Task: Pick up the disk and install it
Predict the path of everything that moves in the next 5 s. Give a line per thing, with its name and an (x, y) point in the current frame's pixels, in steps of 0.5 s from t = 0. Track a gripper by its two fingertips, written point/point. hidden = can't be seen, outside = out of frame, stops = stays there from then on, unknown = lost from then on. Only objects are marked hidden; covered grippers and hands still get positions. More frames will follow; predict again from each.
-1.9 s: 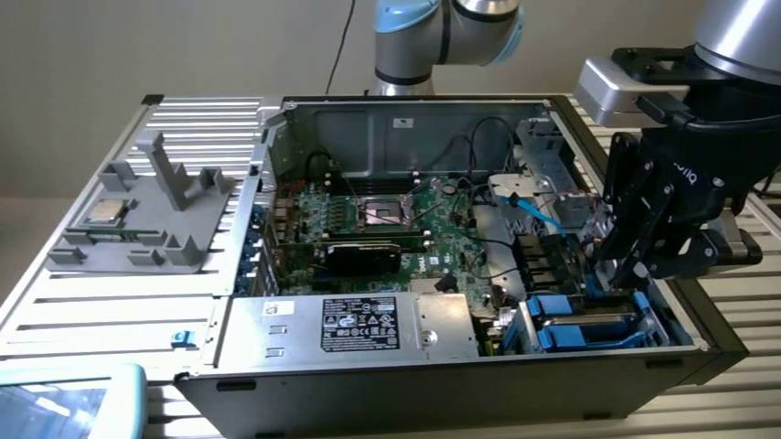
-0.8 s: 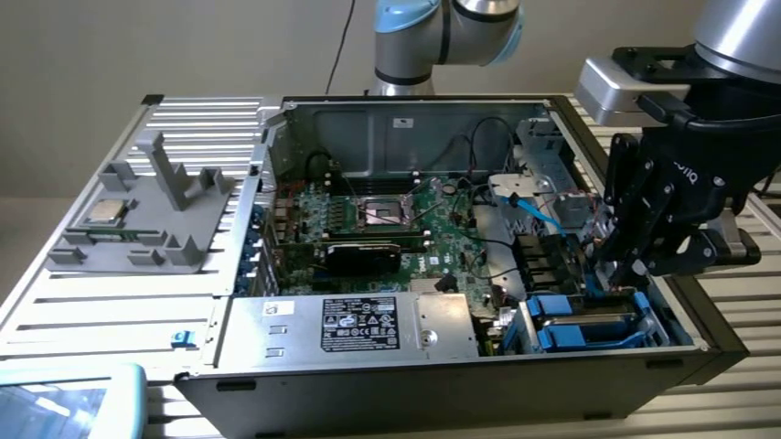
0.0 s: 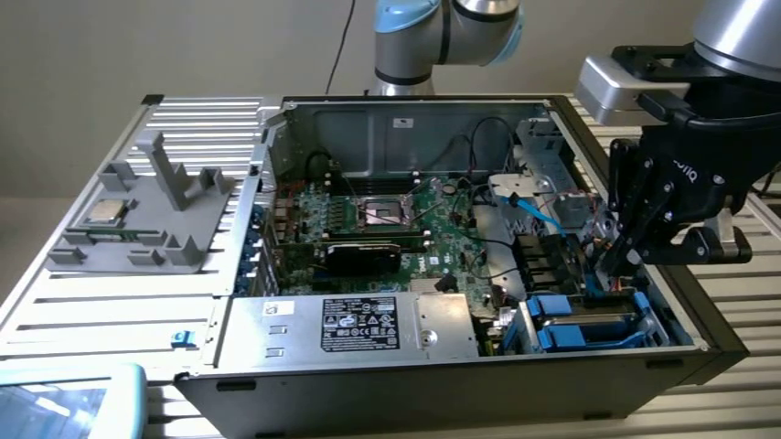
gripper: (620, 267)/(621, 267) (620, 266)/(621, 266) (620, 264)/(620, 264) (617, 259)/(618, 259) (614, 253)/(615, 254) (611, 251)/(612, 251) stops

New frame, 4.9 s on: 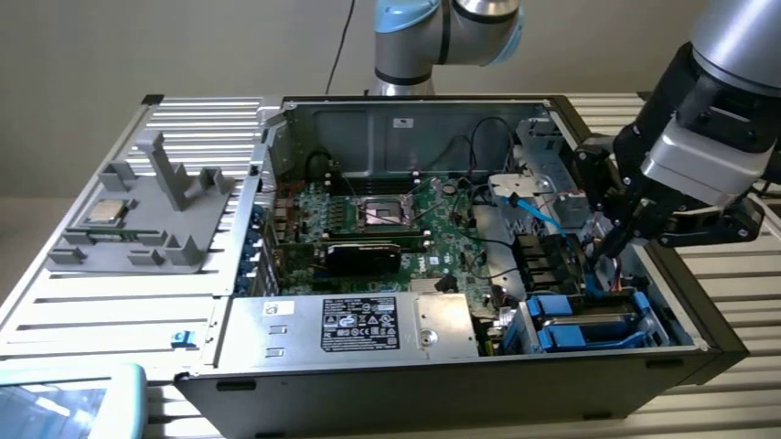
gripper: (612, 245)/(612, 246) (609, 243)/(610, 244) (607, 242)/(607, 242) (604, 240)/(605, 240) stops

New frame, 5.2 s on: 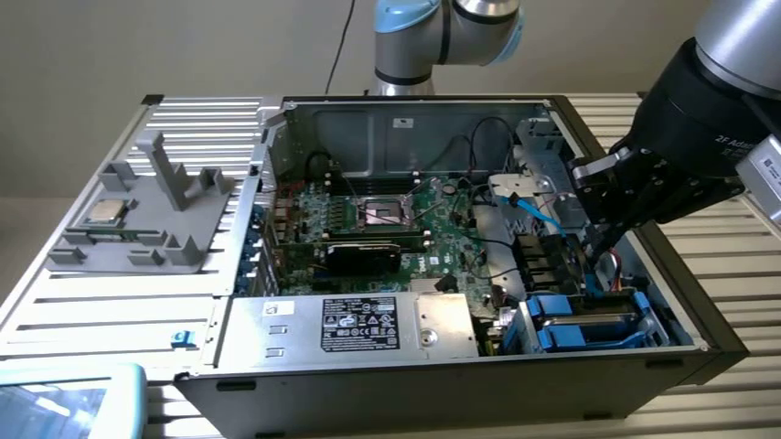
gripper: (599, 237)/(600, 237) (599, 237)/(600, 237) (599, 237)/(600, 237) (601, 242)/(602, 242) (603, 251)/(604, 251) (598, 258)/(598, 258) (596, 268)/(597, 267) (595, 278)/(596, 278) (593, 283)/(594, 283) (591, 286)/(592, 286) (598, 279)/(599, 279)

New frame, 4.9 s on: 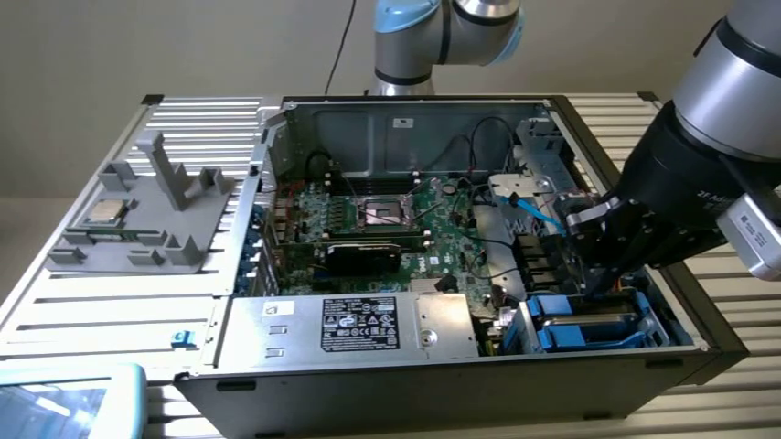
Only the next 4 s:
gripper: (597, 280)/(597, 280) (605, 278)/(605, 278) (613, 279)/(613, 279) (613, 283)/(613, 283) (610, 287)/(611, 287) (609, 289)/(610, 289) (612, 281)/(613, 281) stops

